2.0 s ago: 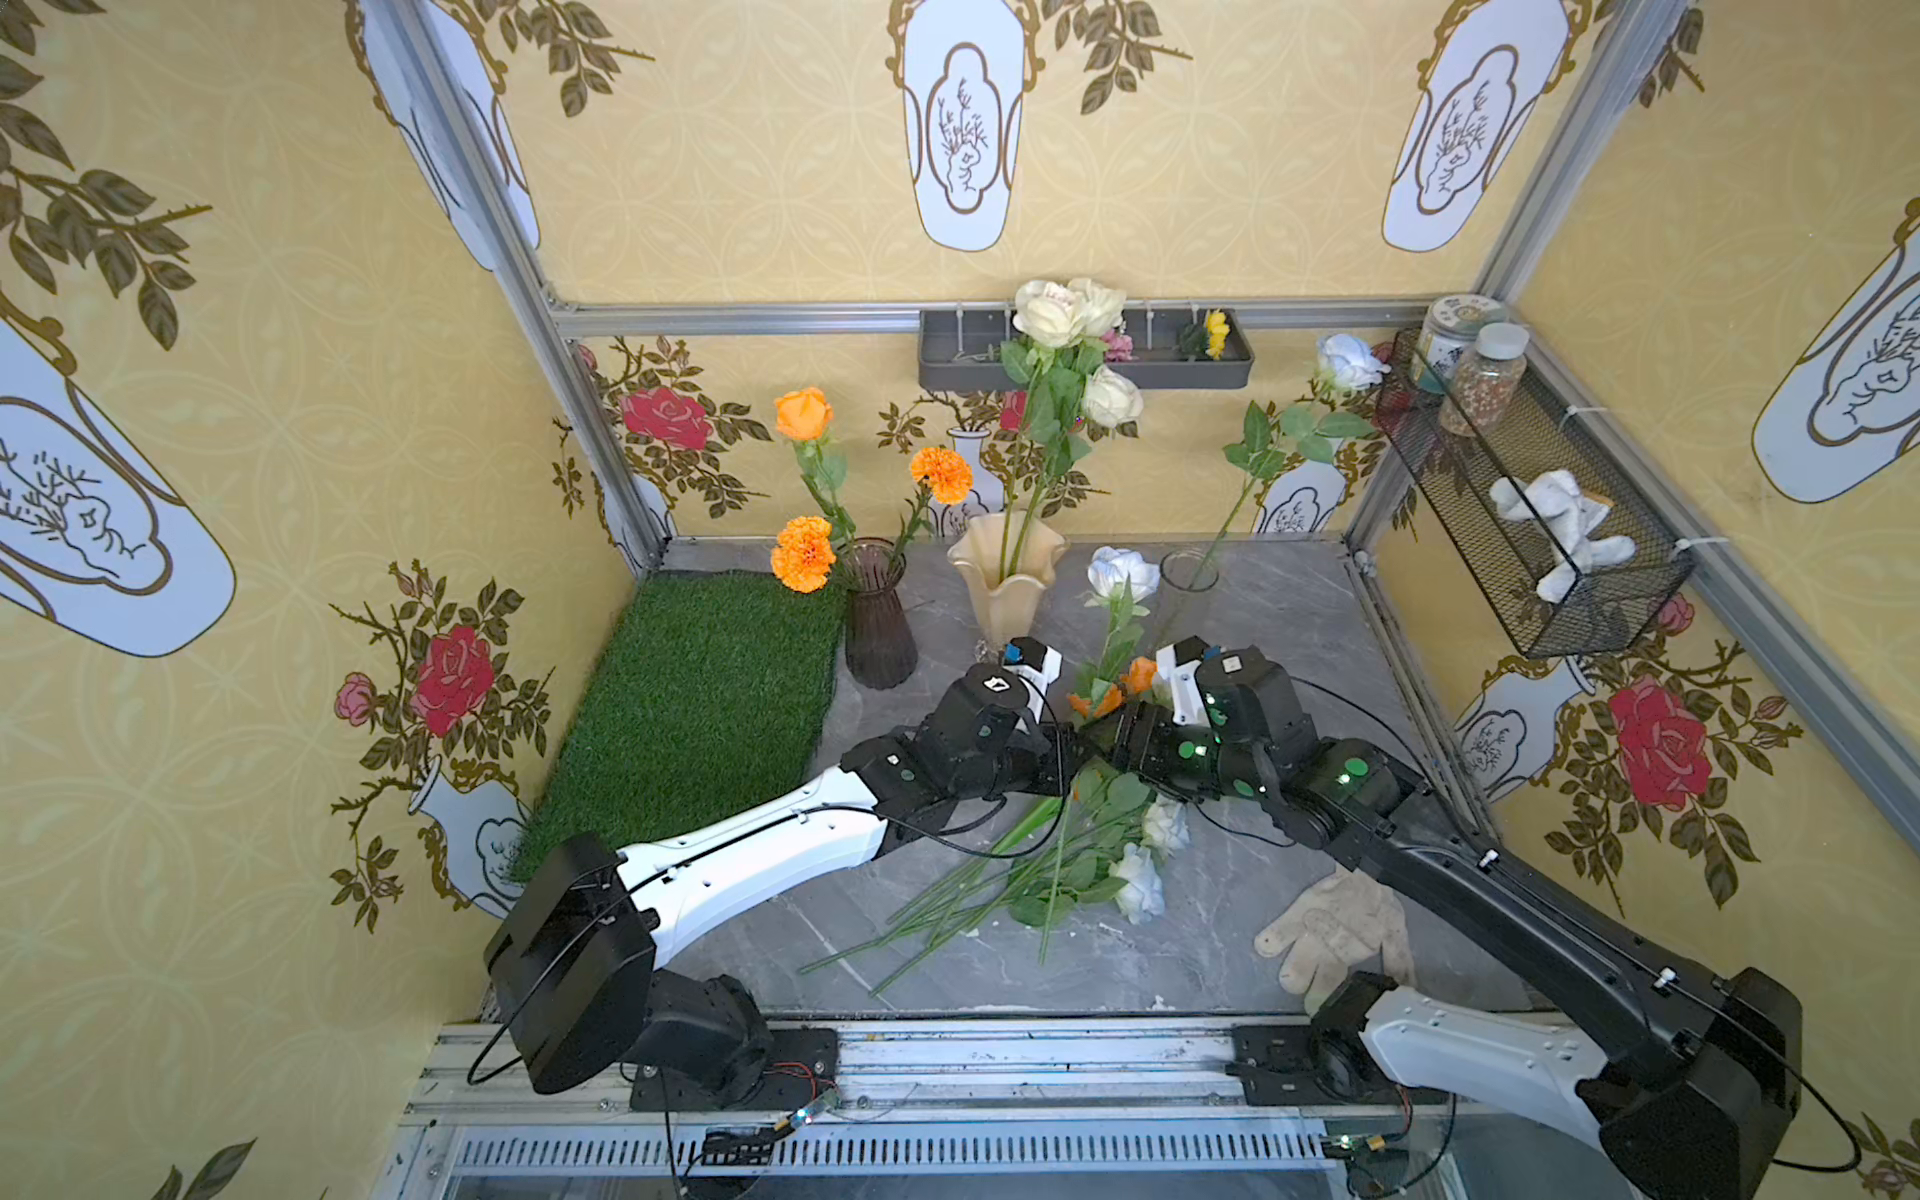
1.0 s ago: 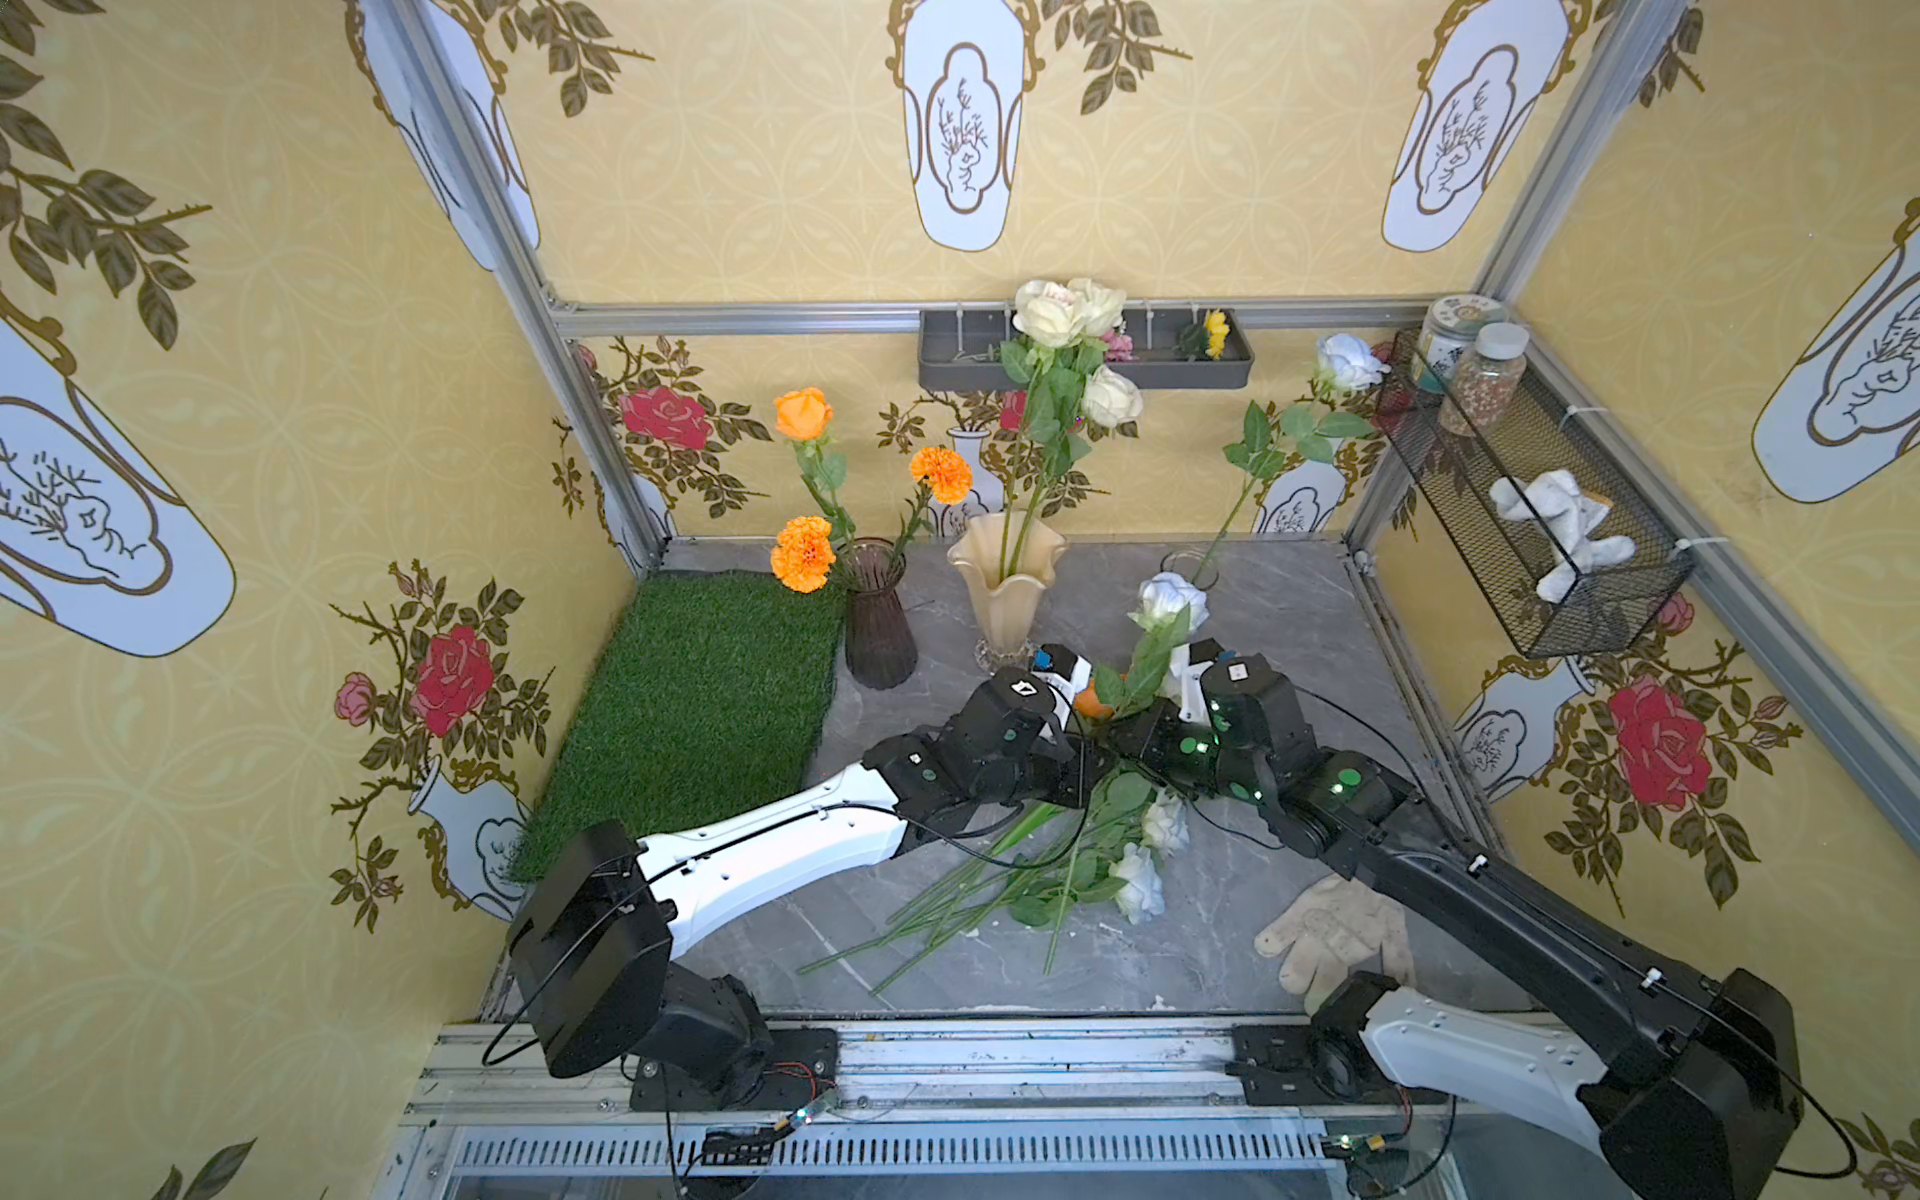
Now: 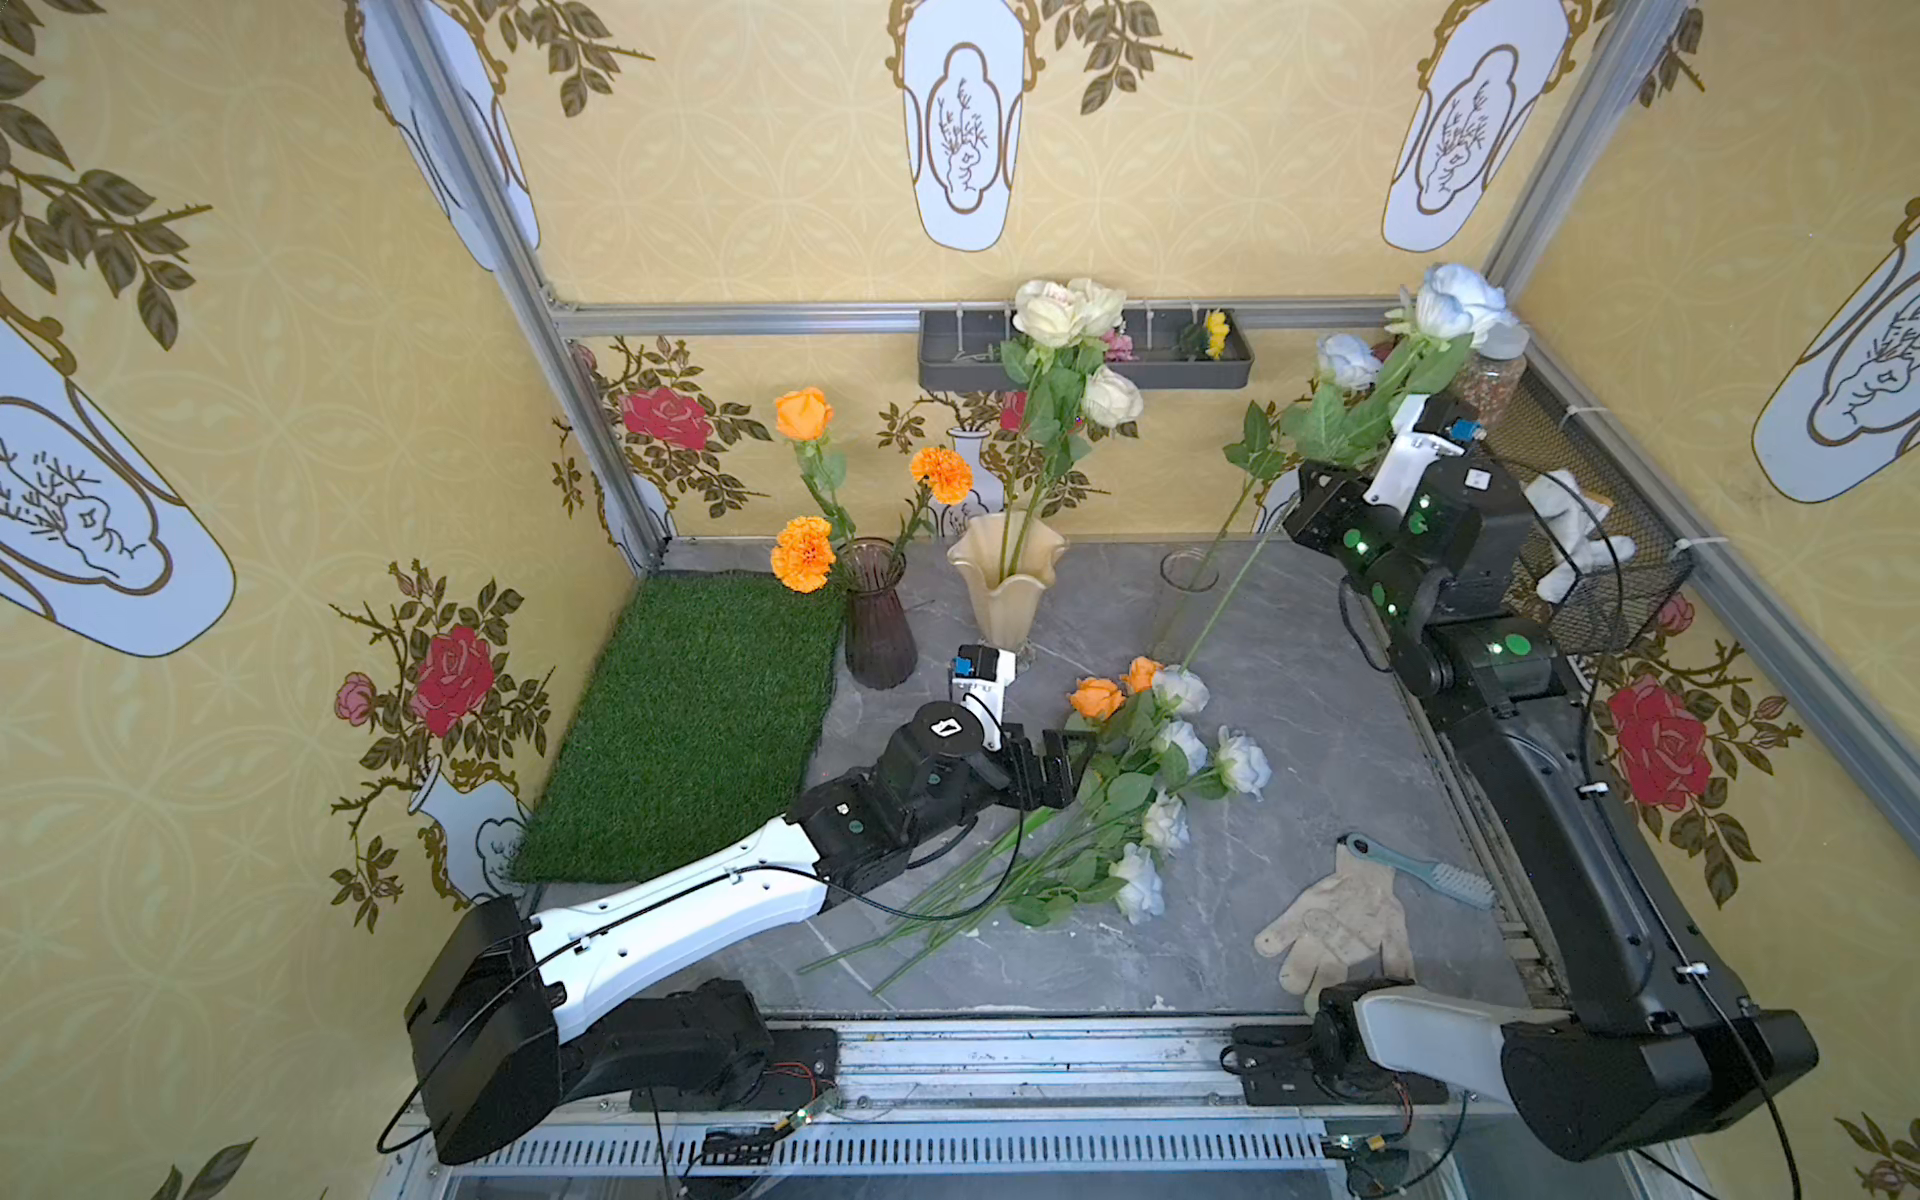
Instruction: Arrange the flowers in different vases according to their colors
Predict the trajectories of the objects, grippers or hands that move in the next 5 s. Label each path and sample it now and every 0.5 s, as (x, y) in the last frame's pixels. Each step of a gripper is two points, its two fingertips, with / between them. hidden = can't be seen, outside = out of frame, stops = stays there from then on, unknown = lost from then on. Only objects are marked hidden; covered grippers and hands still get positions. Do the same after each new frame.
pale blue rose: (1338, 474) (1338, 396) (1275, 429) (1212, 498) stops
pale blue rose: (1086, 789) (1086, 789) (1086, 789) (1086, 789) (1086, 789) (1086, 789) (1086, 789) (1087, 784) (1089, 771) (1091, 758) (1126, 694)
robot's left gripper: (1026, 730)/(1095, 739) (1000, 725)/(1067, 727) (1003, 724)/(1062, 721) (1008, 722)/(1067, 719) (1015, 725)/(1068, 723) (1023, 726)/(1074, 722) (1002, 740)/(1054, 734) (1017, 736)/(1068, 730) stops
robot's right gripper: (1303, 465)/(1307, 467) (1308, 389)/(1313, 391) (1255, 417)/(1260, 418) (1202, 451)/(1261, 461) (1242, 480)/(1315, 508) (1123, 725)/(1172, 745) (1104, 776)/(1122, 787) (1103, 771)/(1119, 783) (1108, 771)/(1116, 778) (1108, 737)/(1112, 741) (1129, 676)/(1133, 678)

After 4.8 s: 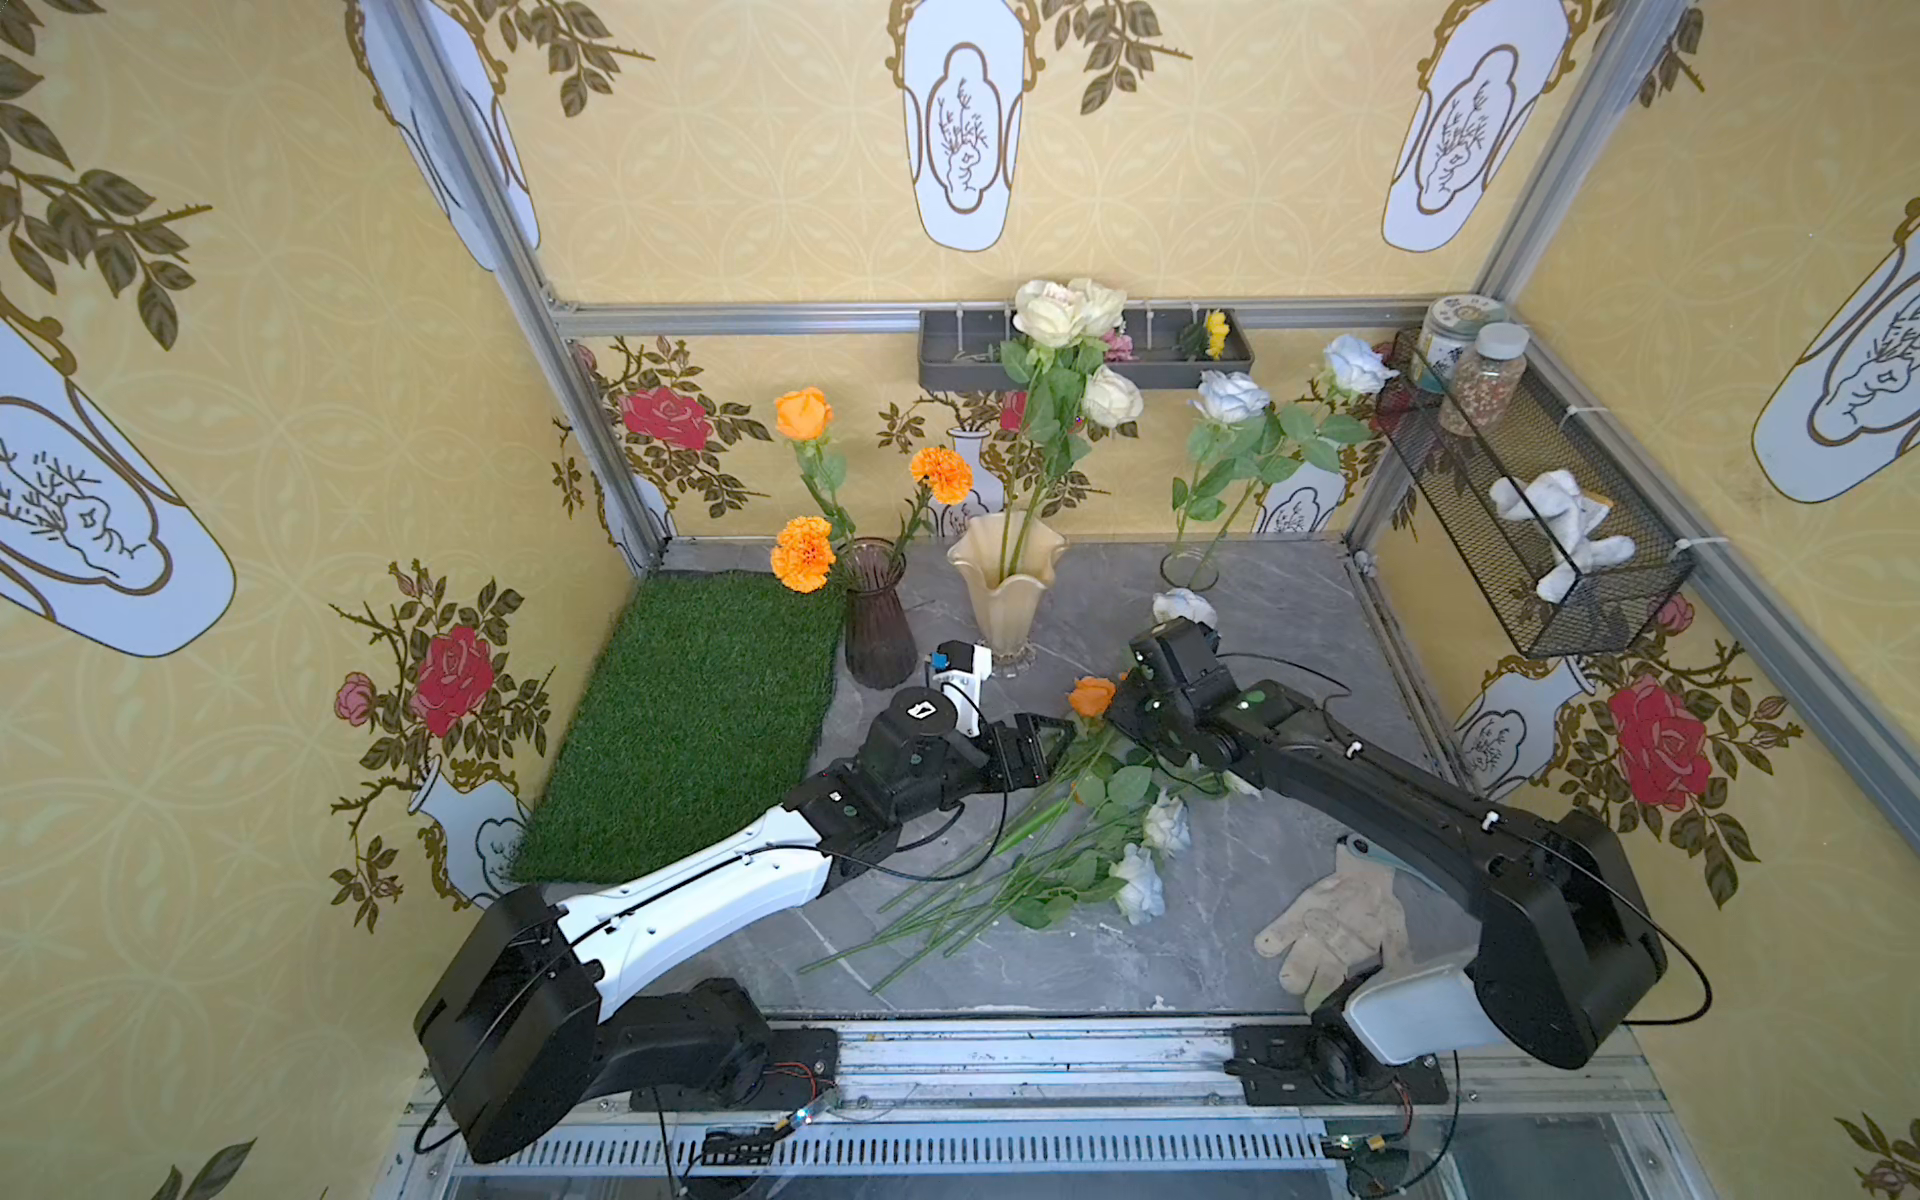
pale blue rose: (1092, 750) (1176, 611) (1237, 506) (1262, 451) (1254, 456) (1233, 497) (1227, 513) stops
robot's left gripper: (1022, 735)/(1074, 730) (1022, 735)/(1075, 729) (1024, 734)/(1076, 729) (1023, 734)/(1081, 728) (1024, 734)/(1082, 729) (1025, 733)/(1083, 727) (1031, 731)/(1090, 726) (1054, 775)/(1115, 770) (1040, 864)/(1107, 863) (1017, 852)/(1085, 843) (978, 854)/(1048, 839)
robot's right gripper: (1119, 710)/(1123, 712) (1156, 606)/(1161, 607) (1262, 432)/(1268, 433) (1294, 400)/(1300, 400) (1265, 445)/(1270, 446) (1223, 463)/(1282, 473) (1359, 506)/(1442, 556) (1212, 774)/(1282, 815) (1185, 853)/(1235, 886) (1187, 835)/(1230, 868) (1181, 803)/(1227, 839)

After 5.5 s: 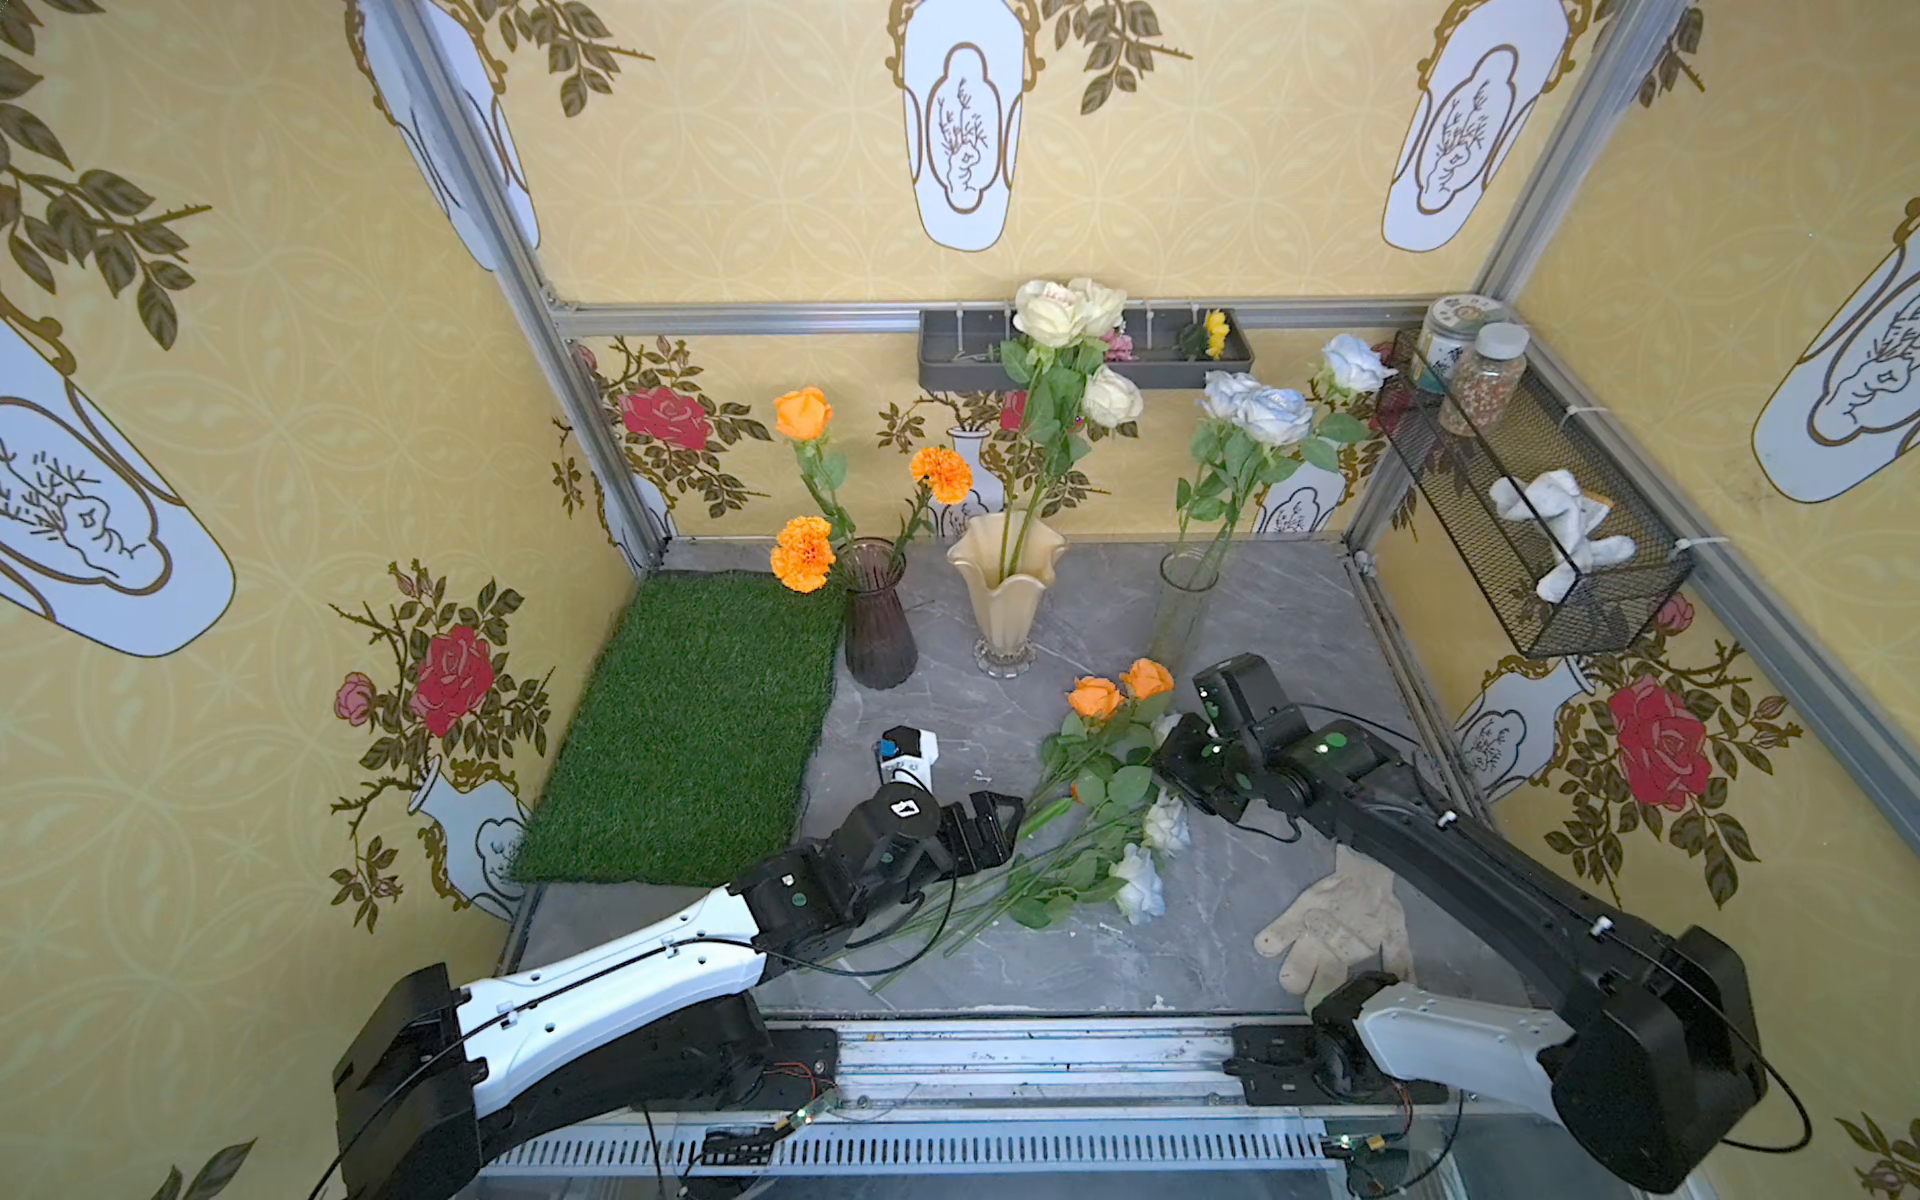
pale blue rose: (1092, 822) (1092, 822) (1092, 822) (1092, 822) (1103, 782) (1139, 708) (1276, 541) (1321, 439) (1274, 428) (1175, 505) (1152, 522)
robot's right gripper: (1150, 760)/(1170, 776) (1091, 791)/(1104, 800) (1086, 814)/(1106, 827) (1080, 815)/(1089, 822) (1092, 788)/(1096, 790) (1118, 709)/(1122, 710) (1281, 525)/(1286, 526) (1312, 385)/(1317, 386) (1259, 425)/(1264, 425) (1217, 436)/(1282, 441) (1298, 450)/(1367, 476)

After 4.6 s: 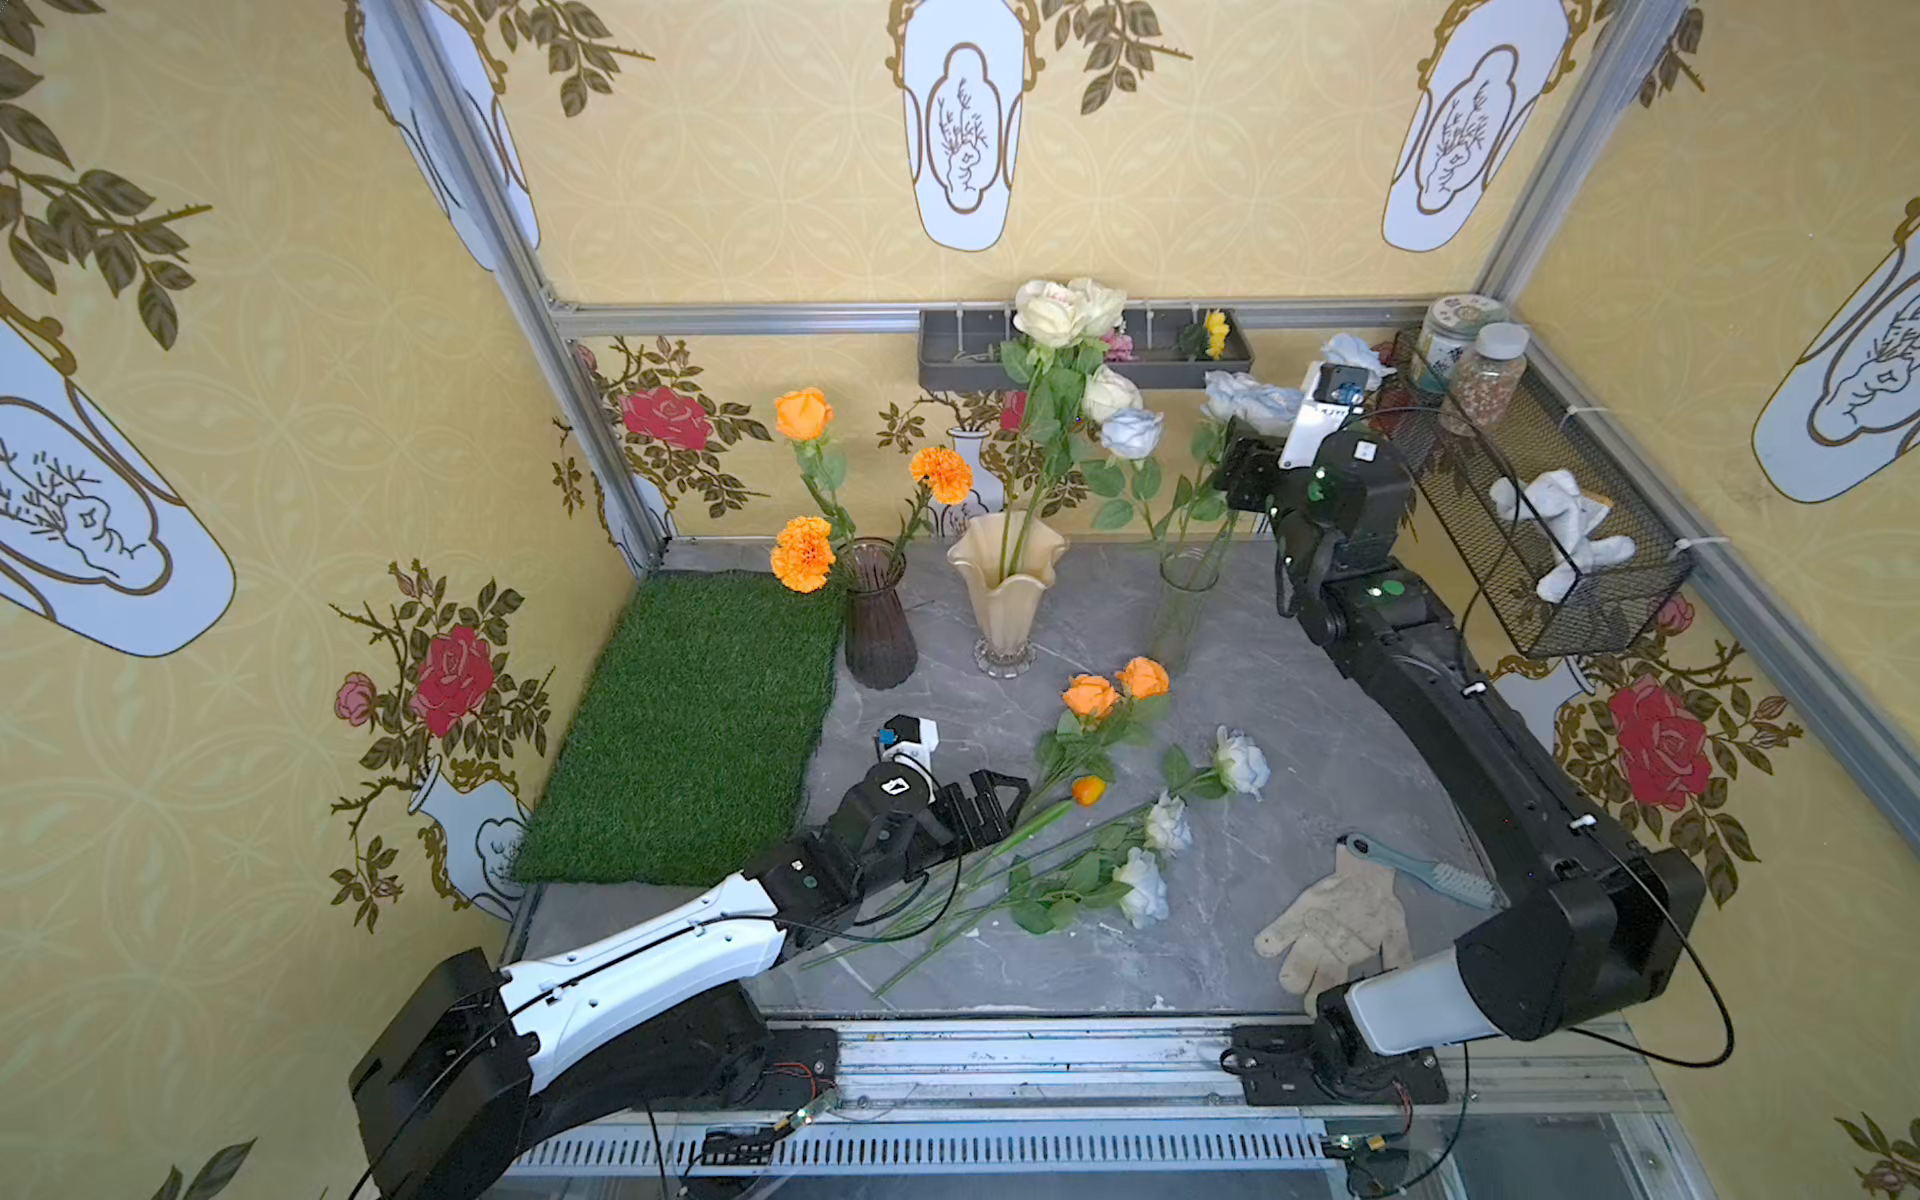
pale blue rose: (1098, 828) (1098, 828) (1098, 828) (1098, 828) (1098, 828) (1099, 826) (1114, 795) (1146, 729) (1257, 615) (1365, 492) (1410, 366)
robot's right gripper: (1233, 420)/(1303, 429) (1285, 490)/(1350, 516) (1244, 729)/(1298, 764) (1224, 818)/(1258, 848) (1191, 791)/(1212, 813) (1173, 771)/(1191, 792) (1187, 756)/(1189, 759) (1212, 667)/(1214, 670) (1311, 549)/(1314, 551) (1418, 433)/(1422, 435) (1452, 291)/(1456, 293)

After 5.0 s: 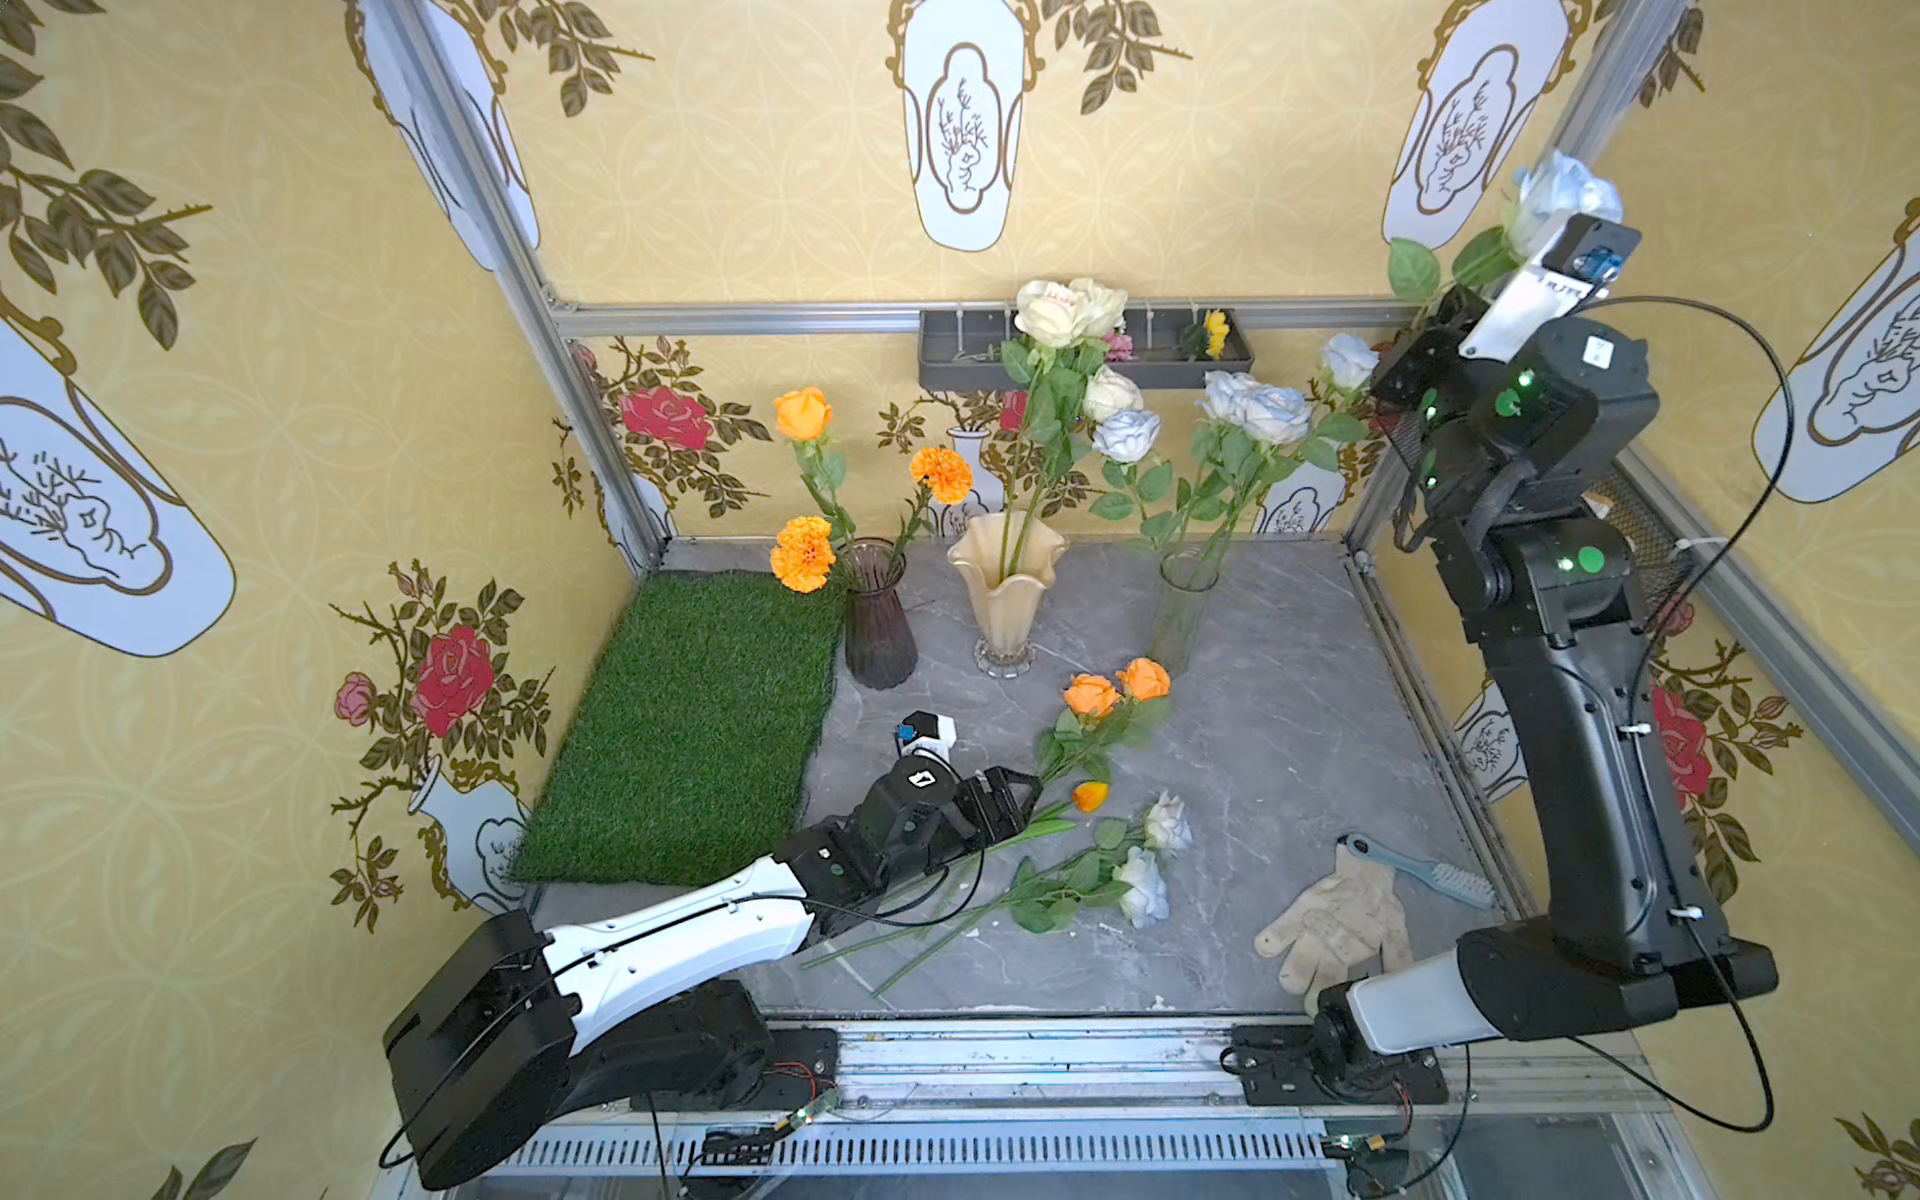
pale blue rose: (1410, 366) (1349, 412) (1287, 459) (1278, 495) (1278, 512) stops
pale blue rose: (1041, 900) (1041, 900) (1041, 900) (1041, 900) (1041, 900) (1041, 900) (1041, 900) (1043, 891) (1048, 870) stops
robot's left gripper: (991, 806)/(1040, 785) (994, 803)/(1044, 782) (994, 803)/(1044, 783) (994, 803)/(1044, 783) (992, 804)/(1041, 783) (973, 814)/(1016, 792) (944, 824)/(976, 801) (941, 825)/(973, 803) (954, 823)/(990, 801) (970, 817)/(1006, 797) (961, 857)/(1005, 839)
robot's right gripper: (1452, 291)/(1456, 293) (1378, 326)/(1383, 327) (1329, 397)/(1333, 398) (1303, 415)/(1368, 439) (1321, 488)/(1388, 527) (1085, 796)/(1150, 805) (1039, 885)/(1100, 909) (1068, 861)/(1114, 903) (1138, 804)/(1171, 852) (1087, 869)/(1139, 900) (1102, 885)/(1126, 904)

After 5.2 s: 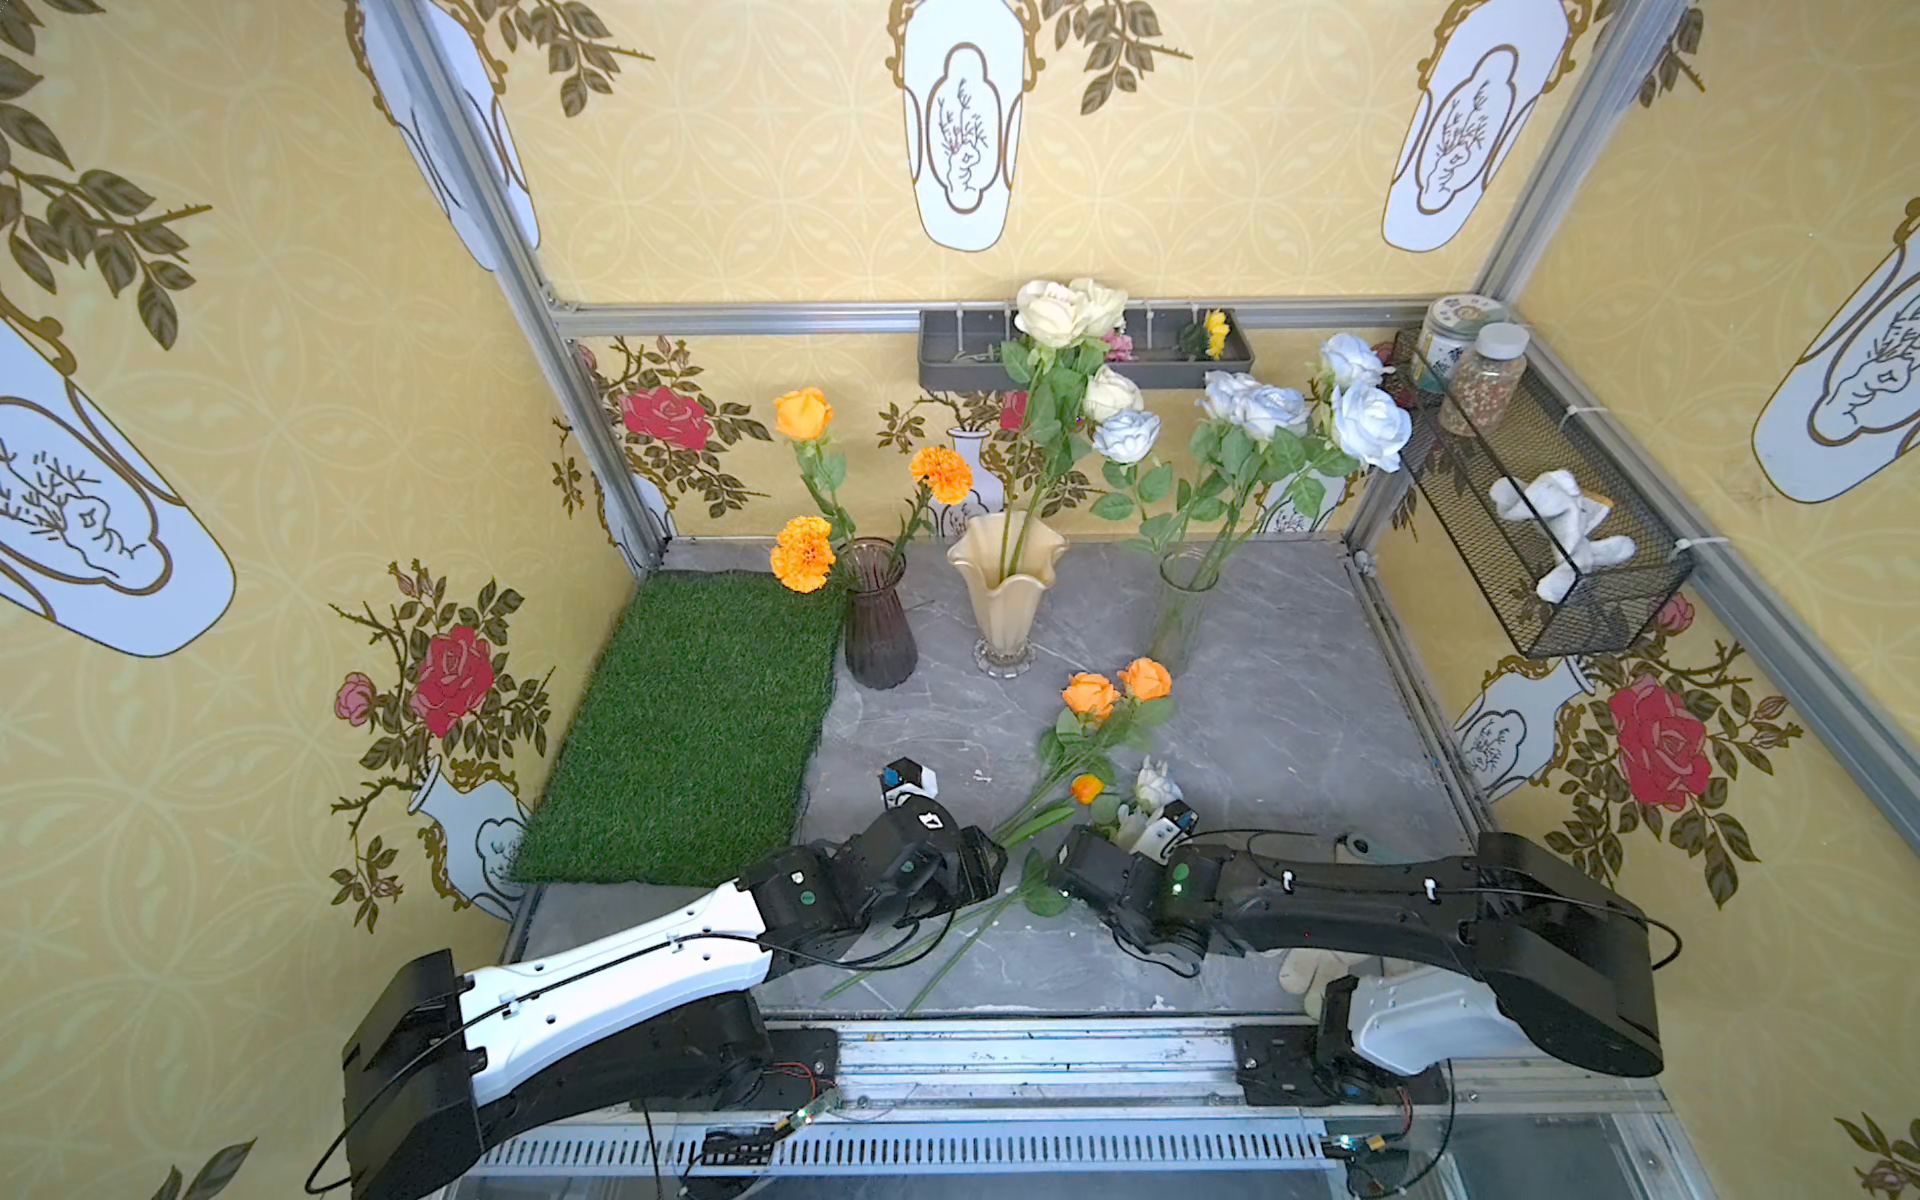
pale blue rose: (1053, 870) (1053, 869) (1055, 857) (1080, 792) (1172, 665) (1253, 536) (1265, 501) (1276, 467) (1271, 483) (1255, 532) (1248, 552)
robot's left gripper: (958, 872)/(1004, 856) (937, 876)/(984, 858) (937, 874)/(983, 855) (938, 872)/(984, 853) (938, 870)/(985, 851) (961, 847)/(1011, 828) (957, 841)/(1005, 820) (960, 839)/(1006, 816) (961, 837)/(1006, 814) (960, 838)/(1003, 815) (979, 841)/(1023, 820)
robot's right gripper: (1091, 874)/(1113, 893) (1071, 859)/(1089, 875) (1081, 848)/(1083, 851) (1111, 764)/(1115, 766) (1220, 609)/(1225, 611) (1337, 444)/(1343, 446) (1374, 354)/(1380, 356) (1346, 357)/(1352, 358) (1280, 375)/(1360, 387) (1342, 333)/(1446, 369) (1190, 621)/(1271, 641)

